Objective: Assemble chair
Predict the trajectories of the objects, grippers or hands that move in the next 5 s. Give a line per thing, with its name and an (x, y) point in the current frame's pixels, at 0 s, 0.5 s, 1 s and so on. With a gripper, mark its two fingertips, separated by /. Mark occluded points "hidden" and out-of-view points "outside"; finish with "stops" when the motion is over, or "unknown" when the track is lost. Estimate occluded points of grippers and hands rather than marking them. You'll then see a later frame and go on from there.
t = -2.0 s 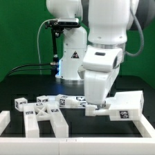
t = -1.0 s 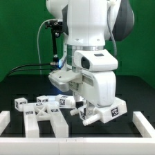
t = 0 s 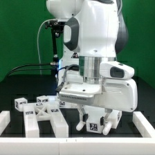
gripper: (100, 124)/(87, 122) (104, 125)/(82, 120) (112, 109)/(89, 103) (104, 111)/(88, 105) (103, 119)/(108, 112) (101, 119)/(115, 113) (95, 120)/(123, 117) (94, 118)/(122, 120) (94, 120)/(121, 123) (88, 119)/(113, 122) (87, 122)/(112, 125)

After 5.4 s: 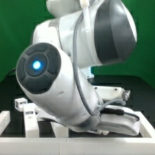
white chair seat: (100, 119) hidden hidden (96, 113) (99, 116) (109, 113) (117, 117) (119, 120) (118, 122) stops
gripper: (88, 127)/(113, 131) (96, 129)/(121, 133) (105, 131)/(110, 132) (102, 123)/(106, 123) (107, 101)/(111, 101) (122, 87)/(127, 87) (123, 92)/(128, 91) (131, 98)/(136, 97) (124, 97)/(140, 94) (105, 90)/(135, 87) (93, 99)/(122, 95)

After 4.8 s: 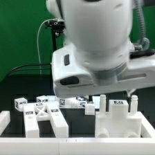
white chair seat: (118, 122) (118, 122) (119, 122) (119, 122) (119, 122) (119, 122) (116, 122) (113, 122) (117, 121) (122, 118) (122, 120)
gripper: (94, 101)/(124, 97) (90, 103)/(119, 100) (88, 101)/(117, 99) (89, 94)/(120, 91) (92, 111)/(122, 107) (84, 124)/(114, 121) (81, 125)/(109, 124) (86, 125)/(105, 125) (95, 125)/(96, 125) (100, 119)/(100, 119) (98, 118)/(99, 117)

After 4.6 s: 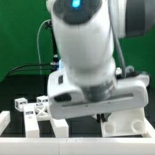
white chair seat: (123, 118) (122, 121) (122, 124) (122, 128) (123, 131) stops
gripper: (100, 119)/(101, 118) (98, 119)/(99, 119) (99, 130)/(100, 130) (100, 130)/(104, 130) (96, 115)/(121, 113) (89, 111)/(115, 108) (81, 100)/(105, 98) (82, 101)/(104, 100) (81, 105)/(102, 104) (83, 104)/(102, 104) (91, 100)/(100, 99)

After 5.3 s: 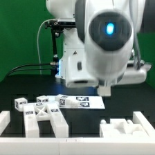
white chair leg: (104, 90) (109, 90) (138, 88) (136, 98) (139, 104) (142, 115) (142, 118) (141, 118) (141, 118) (141, 118) (143, 118)
gripper: (100, 83)/(110, 82) (104, 87)/(114, 85) (130, 85)/(142, 83) (130, 96)/(143, 94) (131, 102)/(143, 101) (133, 111)/(145, 110) (132, 113)/(144, 112) (134, 114)/(145, 113) (126, 112)/(154, 108) (132, 115)/outside (137, 114)/(150, 114)

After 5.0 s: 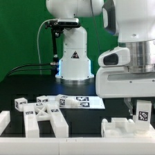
gripper: (137, 114)/(150, 114) (141, 114)/(151, 116) (135, 114)/(151, 116) (129, 113)/outside (130, 113)/(152, 110) (136, 113)/(149, 113) (141, 112)/(151, 115) (129, 114)/outside (131, 115)/outside (136, 114)/(153, 112) (139, 111)/(152, 113)

